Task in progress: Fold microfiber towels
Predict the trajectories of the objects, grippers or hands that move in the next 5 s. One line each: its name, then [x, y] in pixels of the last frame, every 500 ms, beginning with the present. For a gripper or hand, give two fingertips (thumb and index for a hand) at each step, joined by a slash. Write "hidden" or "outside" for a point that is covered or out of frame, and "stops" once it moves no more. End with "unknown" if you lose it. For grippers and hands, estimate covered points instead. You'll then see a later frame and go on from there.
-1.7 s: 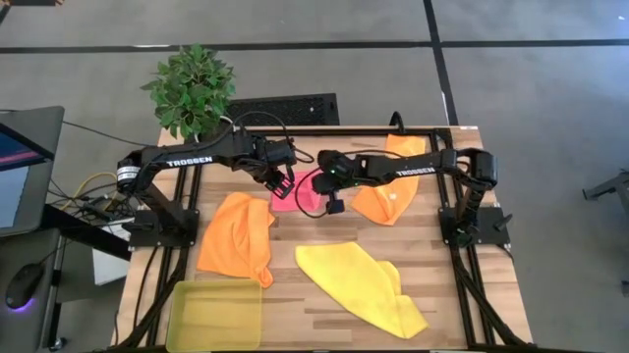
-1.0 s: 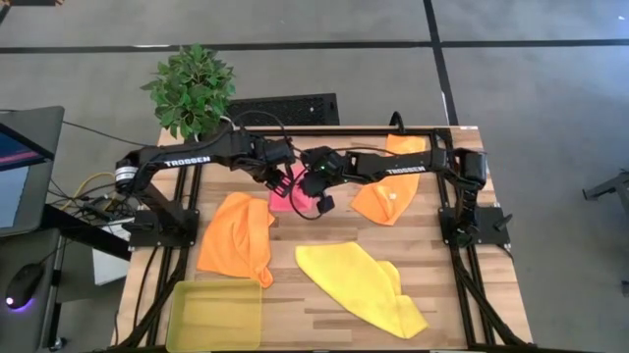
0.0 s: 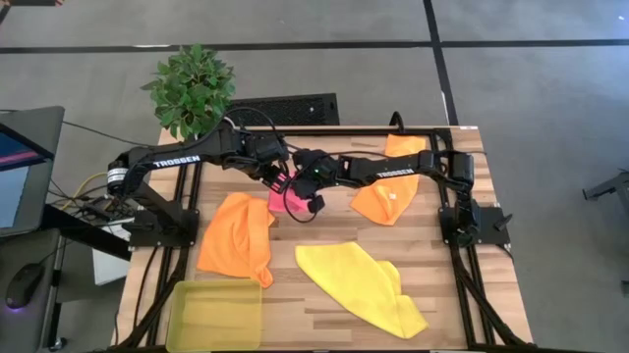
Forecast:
robot's left gripper: [266, 172]/[273, 176] [266, 172]/[273, 176] [267, 174]/[273, 178] [269, 182]/[275, 187] [270, 184]/[276, 189] [275, 191]/[281, 195] [292, 186]/[298, 190] [290, 198]/[296, 203] [289, 201]/[294, 207] [271, 194]/[277, 199] [266, 197]/[272, 202]
robot's right gripper: [288, 187]/[287, 182] [286, 186]/[282, 172] [286, 196]/[280, 182] [289, 194]/[283, 179] [297, 196]/[292, 181] [330, 175]/[331, 158] [344, 167]/[347, 150] stops

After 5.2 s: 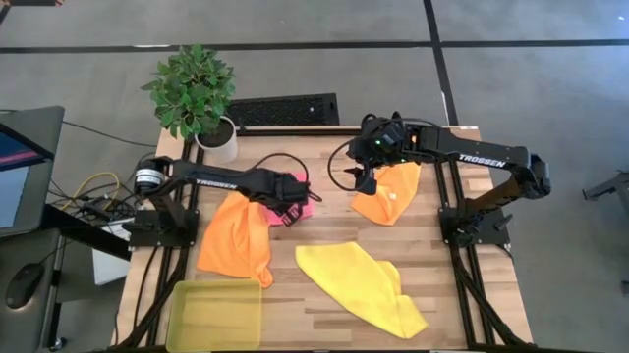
pink towel: [290, 199] [289, 199] [289, 199] [288, 199] [287, 198] [282, 200] [273, 205] [261, 215] [231, 258] [222, 297] [227, 316]
robot's left gripper: [278, 198]/[283, 204] [289, 208]/[293, 215] [293, 214]/[294, 222] [296, 208]/[298, 216] [294, 205]/[296, 212] [292, 209]/[292, 210] [280, 211]/[280, 211] [266, 221]/[266, 222] [241, 263]/[241, 263] [233, 304]/[233, 304] [226, 326]/[226, 326]

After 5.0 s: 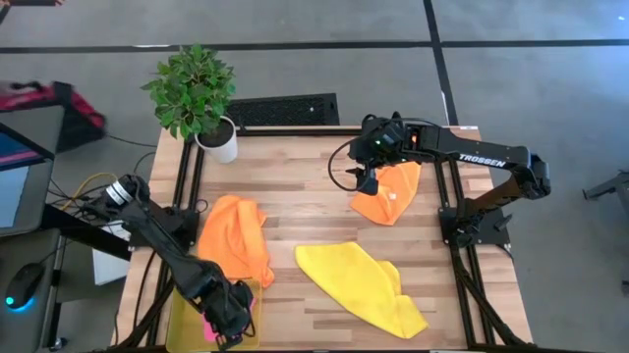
orange towel with white tag: [391, 183] [391, 183] [391, 183] [391, 183] [391, 183] [391, 183] [391, 183] [385, 181] [374, 181] stops
black and red toolbox: [49, 116] [86, 120] [108, 123] stops
human hand: outside outside [70, 100]/[72, 108] [31, 106]/[30, 113] outside outside outside outside outside outside outside
robot's left gripper: [226, 326]/[226, 326] [232, 324]/[232, 324] [230, 320]/[234, 327] [235, 294]/[240, 301] [225, 248]/[233, 254] [230, 238]/[238, 243] [233, 237]/[240, 242] [233, 237]/[240, 243] [234, 235]/[241, 240] [251, 215]/[258, 220] [271, 207]/[277, 212]
robot's right gripper: [346, 171]/[348, 154] [346, 171]/[348, 154] [346, 171]/[348, 154] [347, 171]/[349, 154] [368, 177]/[371, 161] [371, 193]/[376, 180] [365, 205]/[368, 192] [350, 206]/[353, 193] [329, 203]/[331, 189] [338, 184]/[340, 168] [350, 196]/[355, 183]

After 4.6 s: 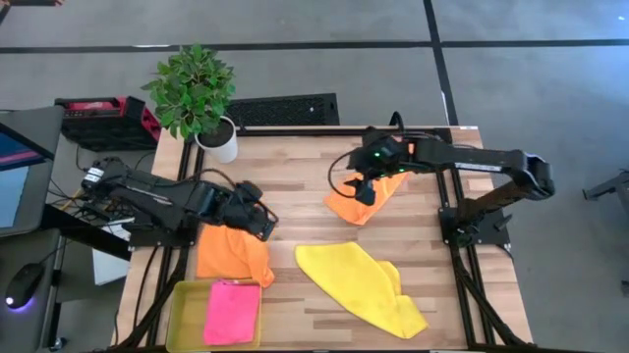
robot's left gripper: [257, 211]/[264, 216] [272, 207]/[279, 213] stops
robot's right gripper: [345, 184]/[347, 168] [352, 196]/[359, 185] [362, 193]/[370, 183] [358, 192]/[365, 183] [360, 189]/[364, 183] [362, 189]/[366, 183] [363, 186]/[366, 182] [362, 189]/[365, 185] [364, 189]/[365, 188] [364, 192]/[365, 189] [365, 197]/[370, 191]

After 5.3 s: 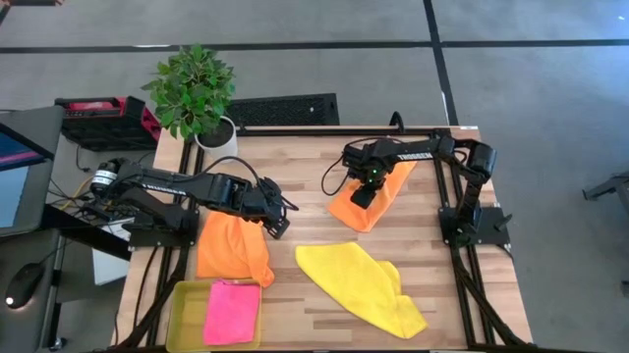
robot's left gripper: [273, 212]/[280, 217] [273, 212]/[280, 217] [273, 212]/[280, 217] [273, 211]/[280, 217] [273, 211]/[280, 217] [273, 211]/[280, 217] [273, 211]/[280, 217] [273, 211]/[280, 217] [286, 214]/[292, 220] [320, 216]/[322, 225] [329, 209]/[329, 218]
robot's right gripper: [366, 198]/[370, 192] [361, 196]/[364, 190] [363, 199]/[367, 193] [359, 196]/[362, 190] [358, 195]/[361, 189] [358, 195]/[361, 189] [358, 197]/[360, 192] [361, 197]/[361, 196] [368, 192]/[368, 192] [381, 198]/[381, 198] [384, 198]/[384, 198]

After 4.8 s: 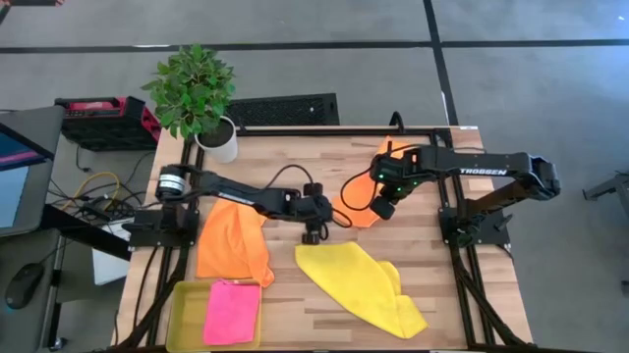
orange towel with white tag: [371, 186] [371, 186] [371, 185] [369, 185] [362, 183] [343, 169] [332, 140] [332, 129] [334, 153] [331, 176] [331, 188]
robot's left gripper: [326, 212]/[326, 220] [331, 209]/[331, 217] [329, 201]/[330, 209] [329, 205]/[329, 209] [318, 202]/[318, 202] [299, 154]/[299, 154] [284, 109]/[284, 109] [286, 99]/[286, 99] [283, 158]/[283, 158] [282, 198]/[282, 198] [286, 225]/[286, 225]
robot's right gripper: [382, 198]/[382, 198] [384, 197]/[384, 197] [384, 197]/[384, 197] [384, 197]/[384, 197] [389, 195]/[389, 195] [382, 162]/[382, 162] [376, 111]/[376, 111] [385, 98]/[385, 98] [383, 152]/[383, 152] [384, 194]/[384, 194] [383, 212]/[383, 212]

